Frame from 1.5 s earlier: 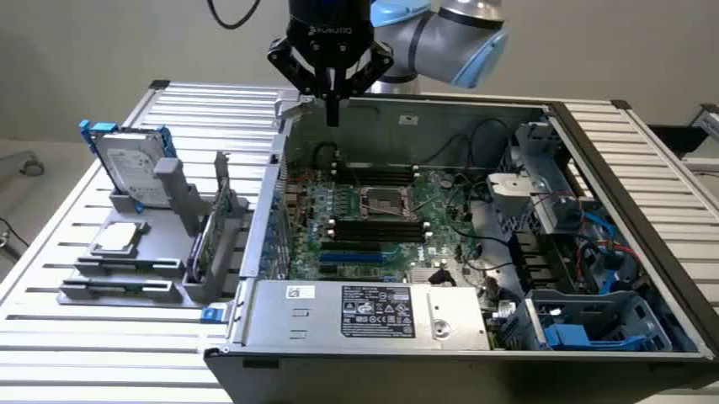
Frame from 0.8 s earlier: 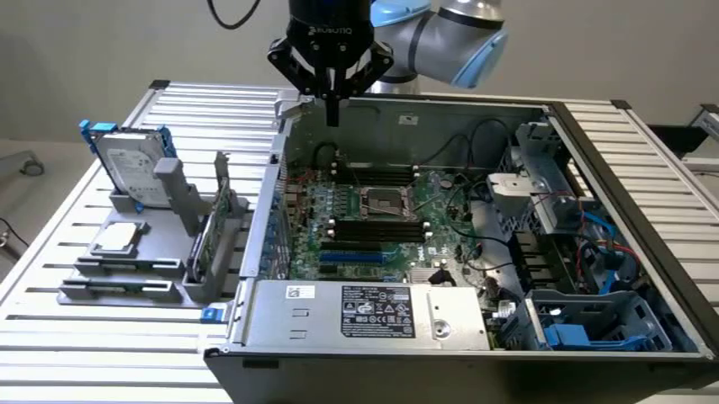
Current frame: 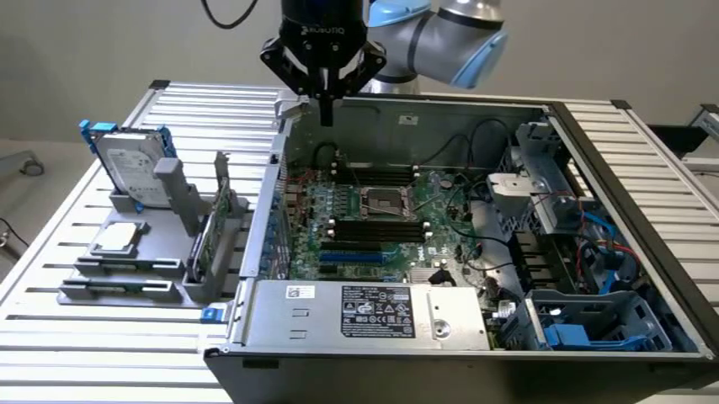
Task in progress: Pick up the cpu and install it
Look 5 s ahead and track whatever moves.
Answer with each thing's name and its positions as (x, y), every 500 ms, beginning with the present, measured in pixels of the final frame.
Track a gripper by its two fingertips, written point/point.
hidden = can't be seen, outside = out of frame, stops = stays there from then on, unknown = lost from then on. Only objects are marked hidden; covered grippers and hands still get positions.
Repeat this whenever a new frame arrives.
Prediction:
gripper: (327, 120)/(327, 120) (308, 120)/(308, 120) (289, 120)/(288, 120) (270, 120)/(269, 120) (250, 120)/(250, 120) (231, 120)/(231, 120) (212, 121)/(212, 121) (193, 122)/(193, 122) (175, 124)/(174, 124) (156, 127)/(156, 127) (138, 129)/(137, 129)

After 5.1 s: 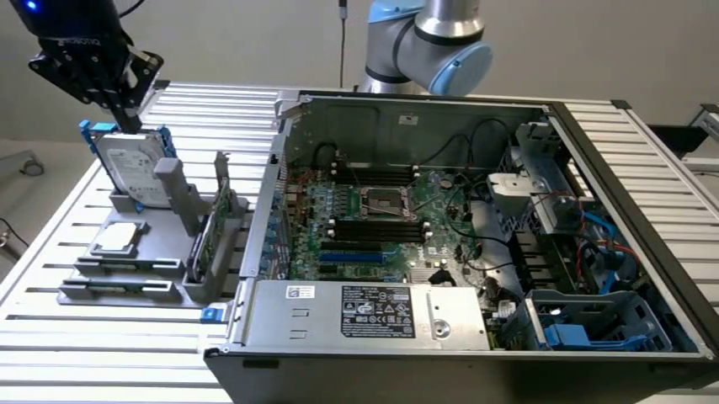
gripper: (134, 130)/(134, 130) (116, 132)/(115, 132) (98, 134)/(97, 134) (81, 136)/(80, 136) (80, 136)/(79, 136) (80, 136)/(79, 136) (80, 136)/(79, 136) (89, 136)/(70, 135) (96, 136)/(60, 134) (96, 141)/(55, 139) (94, 146)/(54, 144)

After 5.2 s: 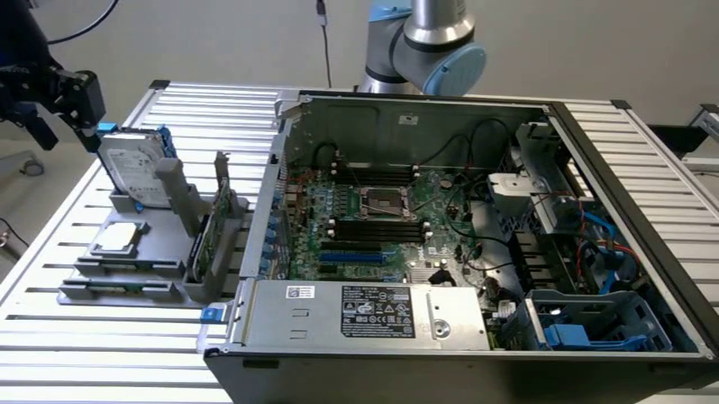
gripper: (95, 148)/(55, 146) (98, 153)/(59, 152) (102, 159)/(63, 157) (105, 164)/(67, 163) (108, 170)/(71, 168) (111, 177)/(74, 175) (112, 185)/(75, 184) (113, 194)/(76, 192) (114, 202)/(77, 201) (118, 209)/(81, 208) (123, 214)/(87, 213)

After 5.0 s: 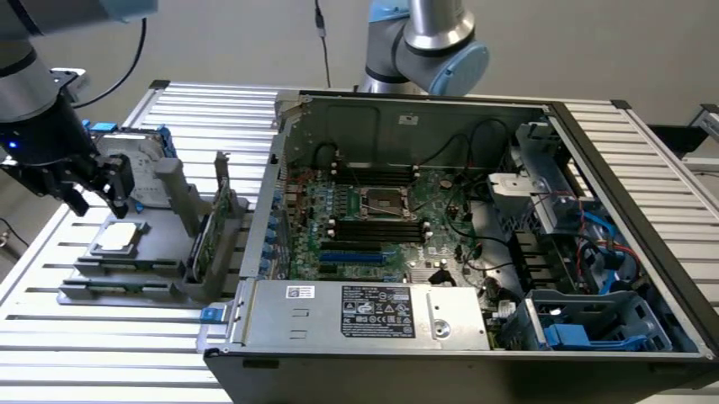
gripper: (123, 214)/(87, 213) (126, 218)/(90, 217) (128, 223)/(93, 222) (130, 227)/(95, 226) (130, 230)/(95, 230) (132, 234)/(97, 233) (134, 234)/(100, 233) stops

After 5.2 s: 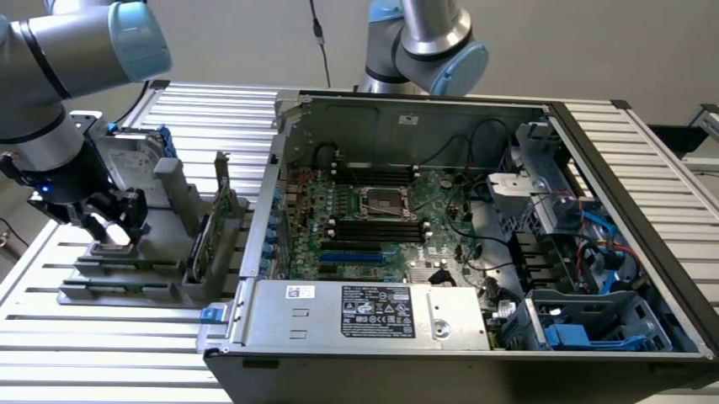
silver square CPU: (117, 237) (117, 237) (117, 237) (117, 237) (117, 237) (117, 237) (117, 237) (117, 237) (113, 231) (109, 224) (100, 213)
gripper: (136, 237)/(102, 237) (135, 238)/(101, 237) (135, 238)/(101, 237) (136, 238)/(102, 237) (136, 238)/(102, 237) (136, 238)/(102, 237) (134, 238)/(104, 238) (134, 238)/(104, 237) (132, 234)/(101, 234) (126, 226)/(94, 225) (120, 216)/(87, 215)

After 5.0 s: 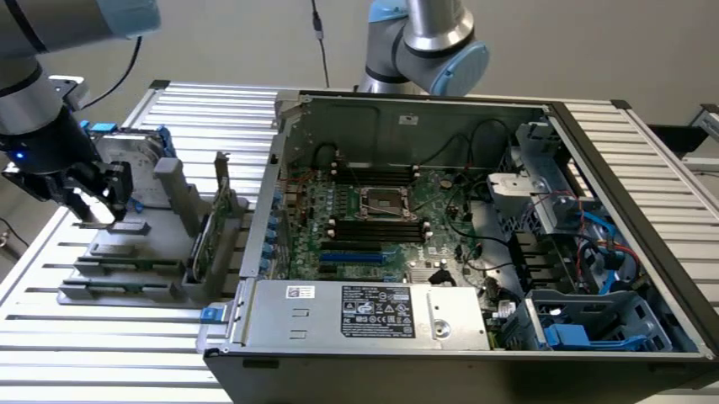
silver square CPU: (100, 213) (97, 202) (97, 191) (99, 178) (105, 167) (114, 156) (127, 146) (139, 137) (154, 133) (170, 132) (187, 129)
gripper: (120, 216)/(87, 215) (116, 205)/(82, 204) (117, 193)/(82, 192) (120, 181)/(83, 180) (126, 168)/(88, 167) (137, 154)/(98, 152) (150, 140)/(111, 139) (164, 136)/(124, 134) (180, 134)/(140, 133) (195, 133)/(156, 131) (210, 130)/(171, 129)

